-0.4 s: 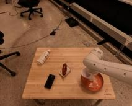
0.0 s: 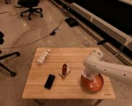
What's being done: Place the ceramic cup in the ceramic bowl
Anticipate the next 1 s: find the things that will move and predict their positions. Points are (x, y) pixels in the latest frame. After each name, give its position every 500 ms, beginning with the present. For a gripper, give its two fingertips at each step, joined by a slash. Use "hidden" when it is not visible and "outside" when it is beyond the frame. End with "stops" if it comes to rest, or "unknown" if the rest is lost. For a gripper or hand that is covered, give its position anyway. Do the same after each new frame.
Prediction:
white ceramic cup: (88, 74) (89, 74) (91, 74)
robot's right gripper: (92, 74)/(91, 73) (94, 74)/(90, 73) (101, 75)/(88, 72)

